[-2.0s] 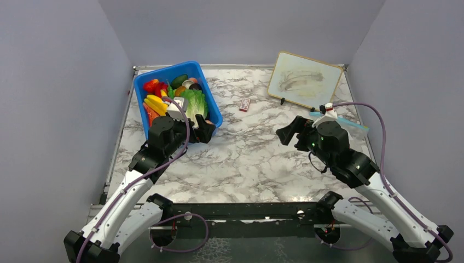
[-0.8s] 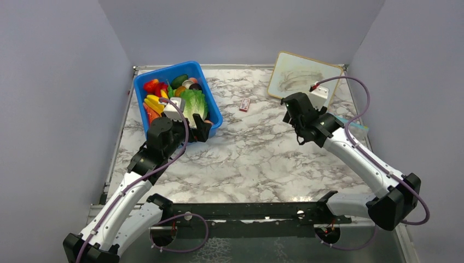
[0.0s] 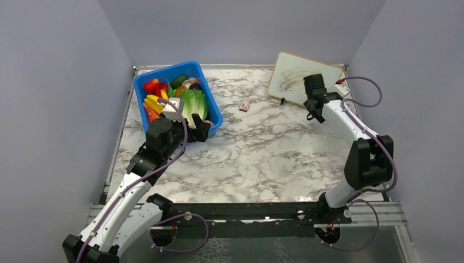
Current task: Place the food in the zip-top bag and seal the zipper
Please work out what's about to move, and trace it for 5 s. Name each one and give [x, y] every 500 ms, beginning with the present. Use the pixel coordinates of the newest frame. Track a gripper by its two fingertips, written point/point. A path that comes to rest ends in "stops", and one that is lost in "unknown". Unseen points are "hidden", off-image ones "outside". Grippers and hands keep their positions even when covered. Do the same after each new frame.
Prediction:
clear zip-top bag with blue zipper: [336, 137] [336, 137] [336, 137] [336, 137] [336, 135] [335, 121] [322, 105] [294, 105] [270, 113] [255, 118] [249, 123]
robot's left gripper: [189, 121]/[210, 123] [188, 122]/[209, 124] [188, 122]/[209, 124] [188, 122]/[208, 124] [188, 122]/[209, 124] [189, 122]/[210, 125] [199, 120]/[217, 125] [213, 119]/[228, 123] [230, 123]/[239, 121] [233, 124]/[239, 121] [237, 125]/[237, 125]
robot's right gripper: [314, 107]/[323, 117] [316, 109]/[323, 120] [318, 114]/[323, 126] [317, 122]/[320, 130] [318, 126]/[319, 127] [309, 116]/[310, 116] [300, 116]/[301, 117] [282, 128]/[282, 128] [263, 139]/[264, 139] [255, 142]/[255, 142] [249, 145]/[249, 145]

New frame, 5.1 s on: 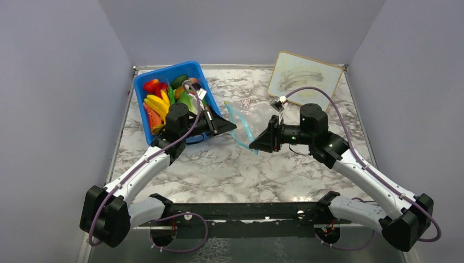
clear zip-top bag with blue zipper: [248, 125] [239, 126] [233, 123] [232, 123] [239, 121] [245, 124] [251, 128] [256, 135] [254, 140] [252, 141] [253, 146]
robot's left gripper: [236, 125]/[236, 125] [229, 120]/[229, 120] [226, 118]/[226, 118] [226, 119]/[226, 119] [226, 121]/[226, 121] [220, 120]/[224, 121] [202, 115]/[221, 117] [185, 112]/[207, 112] [178, 105]/[199, 103] [184, 108]/[203, 107] [189, 107]/[199, 106]
robot's right gripper: [250, 145]/[251, 143] [254, 118]/[265, 113] [241, 115]/[253, 112] [233, 121]/[243, 118] [254, 111]/[255, 111] [261, 114]/[262, 113] [263, 121]/[264, 121] [267, 127]/[268, 127] [265, 133]/[266, 132] [263, 132]/[264, 132] [263, 138]/[264, 137]

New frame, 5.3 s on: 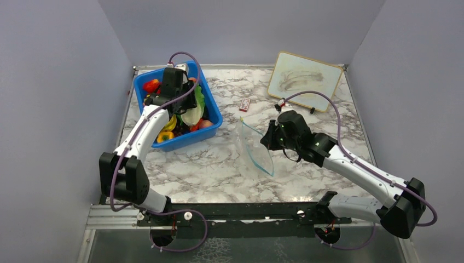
clear zip-top bag with blue zipper: [253, 149] [246, 142] [239, 135] [234, 137] [236, 137] [240, 138] [245, 139] [240, 137] [240, 138] [243, 139] [245, 143]
green lettuce head: [191, 105] [204, 98] [218, 90] [236, 101] [233, 108] [231, 110] [229, 110] [227, 109] [225, 113] [223, 117] [223, 121]
robot's left gripper: [187, 102]/[195, 101] [191, 92]/[198, 91] [215, 91]/[219, 91] [233, 101]/[237, 102] [230, 108]/[234, 109] [225, 108]/[230, 110] [222, 109]/[227, 112] [224, 110]/[227, 112] [220, 117]/[225, 120] stops
robot's right gripper: [261, 140]/[262, 140] [255, 136]/[256, 136] [248, 131]/[249, 131] [242, 129]/[243, 129] [242, 125]/[243, 126] [242, 123]/[243, 124] [247, 116]/[248, 117] [244, 114]/[244, 115] [242, 116]/[243, 116] [241, 115]/[241, 116] [240, 110]/[241, 111]

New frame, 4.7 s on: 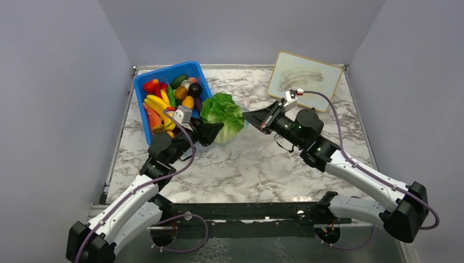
clear zip-top bag with blue zipper: [244, 139] [245, 144] [244, 148] [245, 146] [245, 143] [244, 141] [242, 139] [240, 143] [237, 150] [239, 157] [246, 163]
green lettuce head: [223, 118] [223, 123] [223, 128] [221, 128] [219, 128] [217, 125] [214, 122] [215, 125] [219, 132] [222, 142] [224, 146]
robot's left gripper: [217, 118]/[222, 122] [217, 121]/[222, 125] [220, 130]/[224, 135] [224, 135]/[228, 141] [222, 135]/[224, 137] [219, 125]/[221, 126] [212, 125]/[214, 126] [211, 126]/[214, 128] [216, 132]/[219, 134] [220, 145]/[223, 147] [219, 140]/[228, 146]
robot's right gripper: [242, 114]/[242, 114] [238, 111]/[238, 111] [233, 113]/[234, 114] [222, 123]/[222, 123] [230, 126]/[230, 125] [233, 125]/[233, 125] [232, 125]/[232, 125] [230, 128]/[230, 128] [233, 147]/[233, 147] [237, 154]/[238, 154] [239, 153]/[239, 153]

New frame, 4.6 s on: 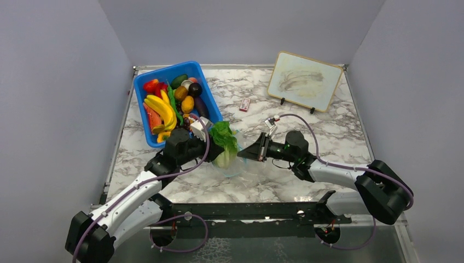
clear zip-top bag with blue zipper: [240, 158] [248, 165] [255, 170] [263, 172] [270, 175] [276, 178] [277, 178] [276, 177] [267, 170] [251, 160] [245, 154]
green lettuce head: [223, 144] [224, 146] [225, 152] [223, 163] [224, 171] [227, 173] [227, 173] [227, 173] [222, 155] [214, 129] [216, 129]
robot's left gripper: [220, 146]/[224, 148] [219, 136]/[230, 143] [216, 126]/[230, 136] [210, 124]/[225, 133] [206, 134]/[222, 138] [205, 157]/[220, 151] [203, 169]/[219, 159] [211, 168]/[223, 159] [218, 145]/[220, 144] [199, 114]/[200, 114] [205, 121]/[206, 122]
robot's right gripper: [238, 154]/[238, 154] [239, 151]/[239, 151] [241, 147]/[241, 147] [242, 146]/[242, 146] [246, 155]/[247, 155] [252, 154]/[253, 154] [256, 158]/[257, 158] [255, 161]/[256, 161] [256, 156]/[257, 156] [246, 144]/[246, 144] [240, 135]/[240, 135]

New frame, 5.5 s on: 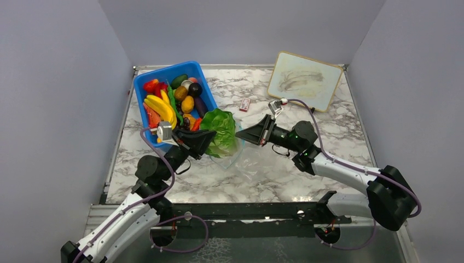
clear zip-top bag with blue zipper: [246, 153] [249, 147] [252, 143] [247, 140] [242, 138] [242, 148] [244, 164] [246, 181] [250, 178] [248, 172] [252, 155]
green lettuce head: [219, 134] [218, 137] [223, 139] [221, 138] [219, 137] [218, 145] [220, 160] [222, 174] [221, 168] [221, 161] [228, 141]
robot's left gripper: [215, 129]/[216, 130] [205, 133]/[205, 133] [217, 133]/[217, 133] [226, 136]/[226, 137] [229, 135]/[230, 136] [226, 136]/[227, 137] [225, 154]/[226, 154] [224, 156]/[232, 157] [221, 135]/[235, 139] [208, 130]/[220, 132] [197, 136]/[204, 136]
robot's right gripper: [236, 134]/[236, 134] [237, 131]/[237, 131] [232, 129]/[232, 129] [227, 130]/[226, 130] [220, 135]/[220, 135] [218, 141]/[218, 141] [223, 161]/[223, 162] [227, 167]/[227, 167] [228, 162]/[228, 162] [232, 156]/[232, 156] [245, 139]/[245, 139]

